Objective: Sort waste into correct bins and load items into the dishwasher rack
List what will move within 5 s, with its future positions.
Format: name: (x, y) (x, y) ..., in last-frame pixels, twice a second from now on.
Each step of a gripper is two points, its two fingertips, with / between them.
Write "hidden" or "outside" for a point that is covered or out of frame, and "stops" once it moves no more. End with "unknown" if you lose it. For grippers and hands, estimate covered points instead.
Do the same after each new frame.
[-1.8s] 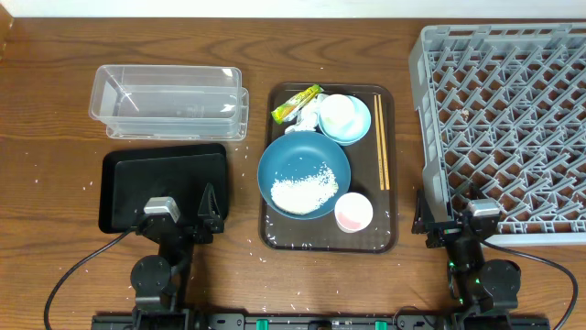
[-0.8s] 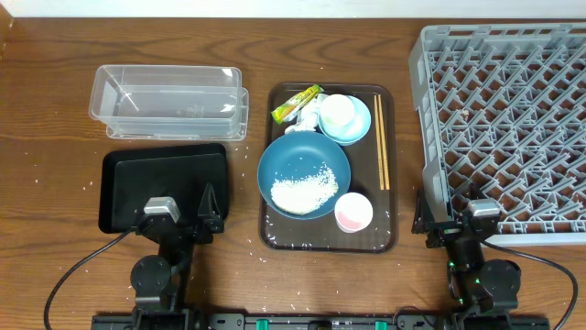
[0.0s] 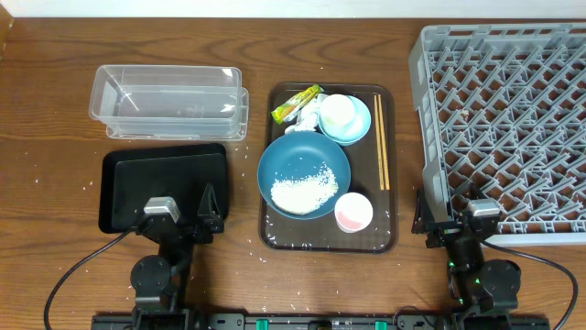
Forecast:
left gripper: (162, 184)/(210, 184) (162, 184)/(210, 184) (162, 184)/(210, 184) (163, 183)/(211, 183) (176, 173)/(215, 183) (205, 155)/(233, 161) (264, 144)/(279, 152) (322, 157)/(321, 181) (365, 187)/(352, 217) (369, 186)/(355, 216) (341, 162)/(330, 187)

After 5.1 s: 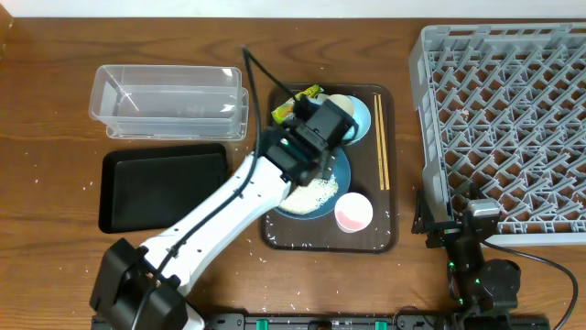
left gripper: (333, 156)/(324, 180) (331, 160)/(326, 178) (348, 157)/(342, 180) (326, 153)/(320, 174) (307, 155)/(302, 174) (311, 156)/(306, 175) (325, 157)/(318, 176) (339, 157)/(329, 177) (261, 107)/(274, 123) (146, 78)/(174, 101) (133, 81)/(159, 103)
right gripper: (420, 190)/(472, 186) (420, 190)/(472, 186) (420, 190)/(472, 186) (420, 190)/(472, 186) (420, 190)/(472, 186) (420, 190)/(472, 186) (420, 190)/(472, 186) (420, 190)/(472, 186) (420, 190)/(472, 186) (420, 190)/(472, 186) (435, 190)/(483, 171)

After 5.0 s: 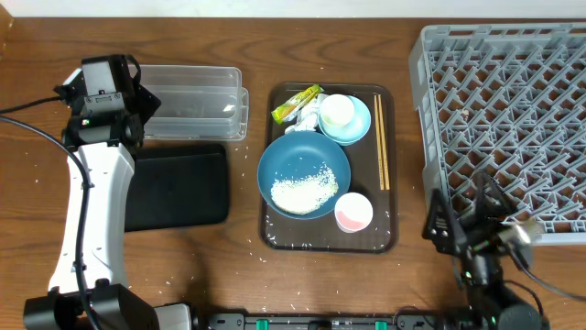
white cup: (337, 111) (337, 111) (337, 111) (337, 111) (337, 111) (337, 113) (400, 88) (479, 57) (506, 56) (512, 72) (522, 85)
right gripper: (435, 190)/(483, 171) (426, 136)/(477, 124) (344, 110)/(328, 87) (323, 118)/(305, 100) (330, 117)/(309, 114) (329, 119)/(317, 120) (394, 92)/(388, 89) (477, 57)/(474, 51) (509, 55)/(507, 48) (518, 75)/(517, 67) (525, 90)/(524, 83)

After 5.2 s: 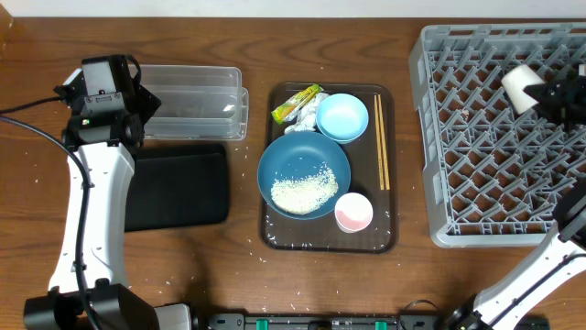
white cup: (524, 89) (527, 101) (527, 108) (526, 114) stops
right gripper: (526, 94)/(525, 88) (552, 104)/(548, 86) (543, 101)/(534, 85) (533, 98)/(519, 85) (533, 99)/(519, 86) (536, 101)/(523, 88) (538, 103)/(526, 91) (543, 107)/(529, 94) (527, 97)/(517, 83) (403, 110)/(395, 100) (334, 185)/(321, 168)

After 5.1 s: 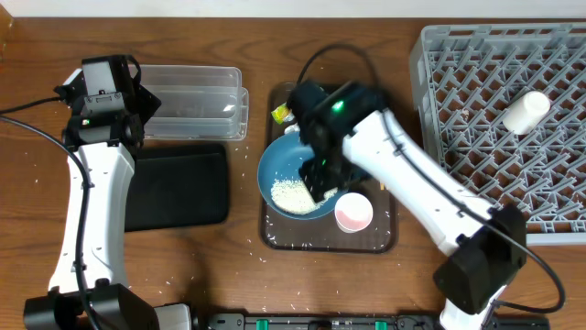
pink cup: (353, 212) (353, 212) (369, 189) (389, 160) (458, 127) (526, 94) (580, 70) (570, 84) (571, 93) (571, 118) (571, 118)
right gripper: (320, 200)/(307, 182) (346, 213)/(319, 228) (361, 192)/(342, 202) (377, 165)/(368, 169) outside outside outside (574, 98)/(570, 90) (583, 114)/(580, 106) outside (517, 73)/(509, 59)

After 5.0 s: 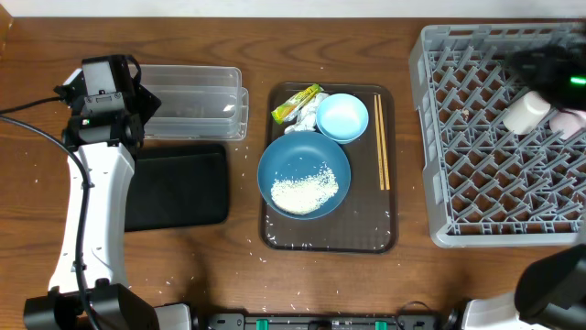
wooden chopstick: (378, 142) (378, 142) (378, 142) (378, 142) (376, 142) (374, 143) (407, 94) (454, 70) (440, 97) (438, 108) (438, 108)
right gripper: (517, 73)/(509, 59) (403, 110)/(386, 106) (394, 128)/(377, 125) (385, 145)/(368, 145) (380, 152)/(367, 152) (377, 152)/(371, 152) (409, 106)/(402, 106) (456, 83)/(448, 82) (445, 96)/(430, 94) (430, 112)/(406, 109) (403, 131)/(384, 130)

